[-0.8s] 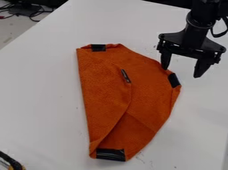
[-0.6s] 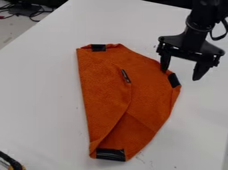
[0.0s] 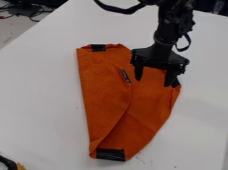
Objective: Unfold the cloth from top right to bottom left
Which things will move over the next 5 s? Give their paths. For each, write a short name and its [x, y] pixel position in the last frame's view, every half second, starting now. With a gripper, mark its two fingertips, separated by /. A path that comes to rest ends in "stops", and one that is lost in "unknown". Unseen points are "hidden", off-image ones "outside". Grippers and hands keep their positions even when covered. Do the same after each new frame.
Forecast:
orange cloth with black tape: [124, 97] [124, 97] [124, 97] [124, 97] [124, 97] [124, 97] [124, 97] [122, 98] [115, 100] [109, 102] [106, 103]
black robot gripper: [138, 80]/[166, 86] [121, 84]/[147, 87] [115, 86]/[141, 88] [118, 89]/[138, 92] [121, 89]/[135, 91] [124, 90]/[132, 91] [120, 83]/[125, 83] [90, 81]/[95, 80] [61, 98]/[67, 97] [48, 100]/[54, 98] [37, 107]/[57, 102]

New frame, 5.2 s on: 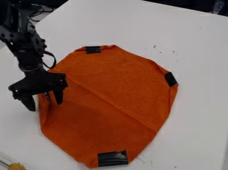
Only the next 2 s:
black robot gripper: [33, 111]/[60, 104] [24, 115]/[53, 108] [5, 114]/[33, 107] [4, 100]/[32, 97] [7, 85]/[38, 86]

